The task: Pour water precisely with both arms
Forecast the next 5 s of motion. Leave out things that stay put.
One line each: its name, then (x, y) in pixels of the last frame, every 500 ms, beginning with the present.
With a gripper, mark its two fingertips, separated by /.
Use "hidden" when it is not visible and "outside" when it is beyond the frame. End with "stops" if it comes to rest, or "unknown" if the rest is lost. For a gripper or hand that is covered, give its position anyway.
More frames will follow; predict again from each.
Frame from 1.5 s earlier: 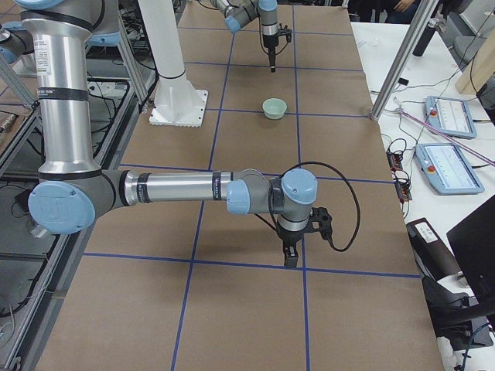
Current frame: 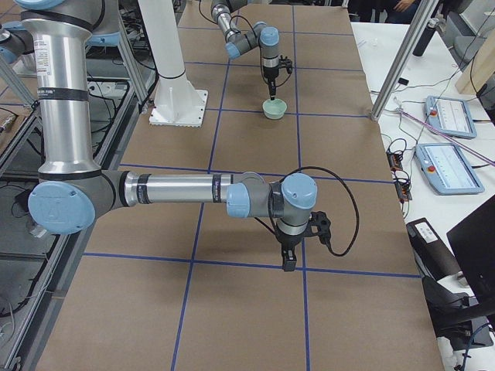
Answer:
light green bowl: (275, 108) (275, 108) (275, 105) (275, 101) (278, 79) (281, 56) (280, 54) (279, 52) stops
robot's left gripper: (271, 96)/(272, 102) (271, 99)/(272, 103) (271, 102)/(271, 103) (275, 96)/(275, 96) (285, 75)/(285, 76) (284, 53)/(284, 53) (280, 43)/(280, 43) (279, 43)/(279, 43) (284, 41)/(281, 44) (293, 22)/(287, 28) outside/(293, 2)

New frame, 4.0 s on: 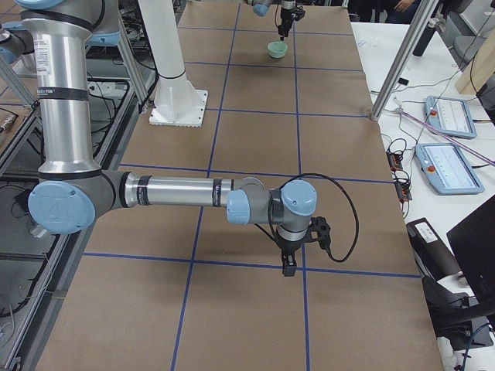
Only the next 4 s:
robot's left gripper: (285, 39)/(281, 43) (293, 21)/(288, 26) outside/(293, 1) outside outside stops

